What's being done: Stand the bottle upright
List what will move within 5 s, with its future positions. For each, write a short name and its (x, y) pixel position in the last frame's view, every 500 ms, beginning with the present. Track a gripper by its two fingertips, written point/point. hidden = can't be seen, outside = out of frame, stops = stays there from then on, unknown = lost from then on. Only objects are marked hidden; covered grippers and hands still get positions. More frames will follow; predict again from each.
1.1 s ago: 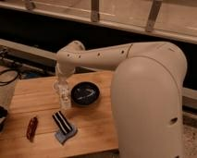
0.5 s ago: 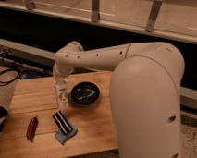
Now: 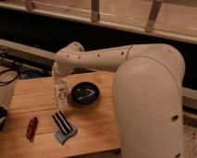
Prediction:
clear plastic bottle with white label: (62, 94) (62, 93) (61, 92) (60, 91) (60, 90) stops
robot's right gripper: (56, 79)/(59, 78) (53, 80)/(56, 79) (52, 78)/(55, 77) (50, 73)/(53, 72) (49, 74)/(52, 72) (49, 74)/(51, 72) (49, 75)/(51, 74) (51, 78)/(53, 77) (52, 78)/(54, 76) (51, 78)/(55, 75) (52, 77)/(53, 76)

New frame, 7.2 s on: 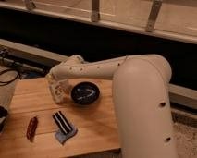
robot's right gripper: (48, 78)/(50, 77) (45, 78)/(52, 73) (48, 76)/(50, 74) (47, 76)/(48, 75) (47, 76)/(48, 75) (46, 76)/(46, 75) (45, 76)/(46, 76) (46, 76)/(47, 75) (43, 80)/(52, 73) (42, 82)/(55, 73) (41, 82)/(53, 73)

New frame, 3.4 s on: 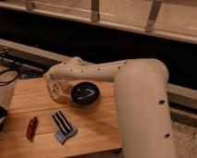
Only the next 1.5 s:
robot's right gripper: (45, 76)/(46, 76) (45, 79)/(51, 73) (43, 82)/(55, 73) (41, 82)/(54, 73)

